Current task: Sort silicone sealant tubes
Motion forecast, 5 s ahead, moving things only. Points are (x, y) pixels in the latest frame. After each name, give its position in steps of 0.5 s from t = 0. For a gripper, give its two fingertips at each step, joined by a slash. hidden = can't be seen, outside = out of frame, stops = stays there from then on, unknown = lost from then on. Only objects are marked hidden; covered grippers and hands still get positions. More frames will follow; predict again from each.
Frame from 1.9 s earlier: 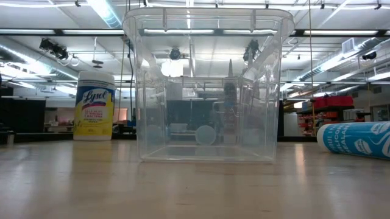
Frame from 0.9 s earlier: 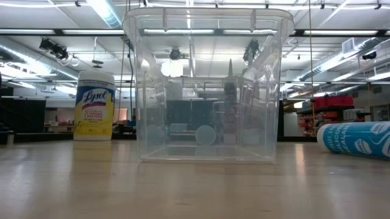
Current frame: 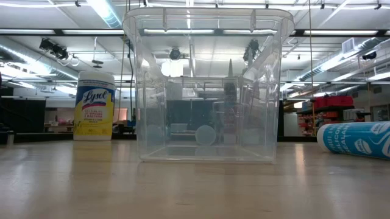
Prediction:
red and white sealant tube with nozzle: hidden hidden (224, 4) (227, 13) (235, 30) (239, 52) (238, 78) (236, 90) (233, 97) stops
robot's right gripper: outside outside outside outside outside/(239, 8) (231, 24)/(241, 29) (230, 45)/(240, 50) (225, 64)/(235, 67) (223, 71)/(233, 73) (222, 70)/(234, 73) (224, 59)/(237, 64)

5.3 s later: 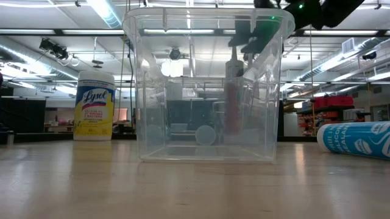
blue silicone sealant tube: (366, 139) (366, 139) (366, 139) (366, 139) (366, 139) (365, 139) (365, 139) (365, 139) (359, 122) (347, 94) (317, 43)
robot's right gripper: (229, 44)/(241, 50) (240, 7)/(250, 19) outside/(275, 5) outside/(334, 20) (338, 46)/(376, 60) outside outside outside outside (372, 98)/outside (306, 28)/(323, 36)

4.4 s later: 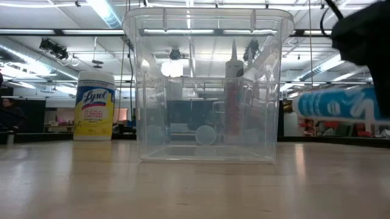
blue silicone sealant tube: (353, 105) (323, 53) (292, 1) hidden hidden hidden hidden (208, 1) (208, 8) (218, 28) (220, 20)
robot's left gripper: outside outside outside outside outside outside outside outside outside (229, 7)/outside outside
robot's right gripper: (385, 116)/outside (316, 36)/(334, 44) outside outside outside outside outside outside outside outside outside

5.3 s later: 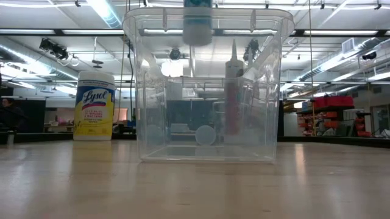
blue silicone sealant tube: (198, 5) (178, 3) (168, 6) (190, 31) (199, 65) (199, 78) (198, 89) stops
robot's left gripper: outside outside outside (186, 6)/outside (201, 36)/(206, 23) (202, 53)/(207, 43) (201, 56)/(207, 42) (195, 33)/(200, 14) (172, 9)/outside (155, 21)/(168, 5) (162, 62)/(176, 52)

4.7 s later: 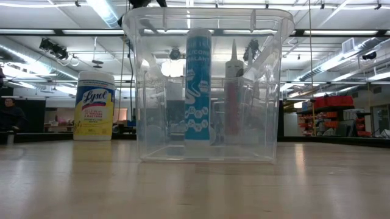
blue silicone sealant tube: (157, 133) (157, 133) (157, 133) (157, 133) (157, 133) (156, 126) (153, 110) (151, 95) (149, 66) (156, 30) (168, 4)
robot's left gripper: (159, 33)/(172, 20) (161, 78)/(175, 70) (154, 106)/(172, 100) (153, 121)/(173, 116) (154, 129)/(174, 125) (152, 138)/(172, 135) (158, 139)/(170, 136) (164, 111)/(174, 107) (160, 60)/(168, 54) (170, 16)/(179, 7) outside
robot's right gripper: outside outside outside outside outside/(283, 1) outside/(284, 1) outside/(284, 1) outside/(285, 2) outside outside outside

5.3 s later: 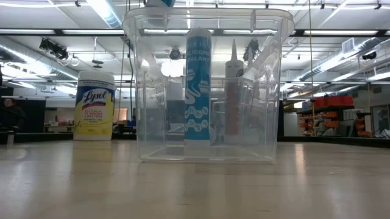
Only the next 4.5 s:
blue silicone sealant tube: (160, 1) (155, 1) (160, 1) (157, 1) (164, 1) (176, 1) (190, 1) (200, 4) (198, 17) (209, 45)

